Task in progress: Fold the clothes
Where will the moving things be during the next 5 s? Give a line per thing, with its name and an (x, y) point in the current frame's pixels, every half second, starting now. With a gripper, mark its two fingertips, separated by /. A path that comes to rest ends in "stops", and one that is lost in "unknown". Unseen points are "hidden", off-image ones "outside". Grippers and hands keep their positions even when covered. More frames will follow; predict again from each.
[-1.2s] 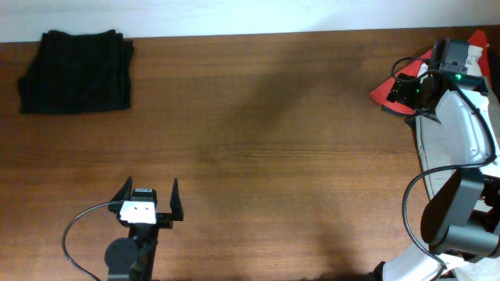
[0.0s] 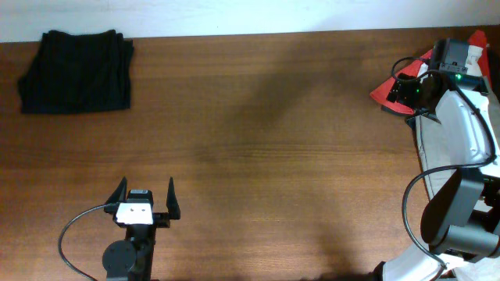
right gripper: (436, 53)/(464, 56) (444, 48)/(474, 52) (440, 67)/(480, 65) (432, 92)/(484, 83) (395, 127)/(443, 121) (359, 162)/(402, 159) (351, 166)/(394, 162) (348, 169)/(392, 164) stops

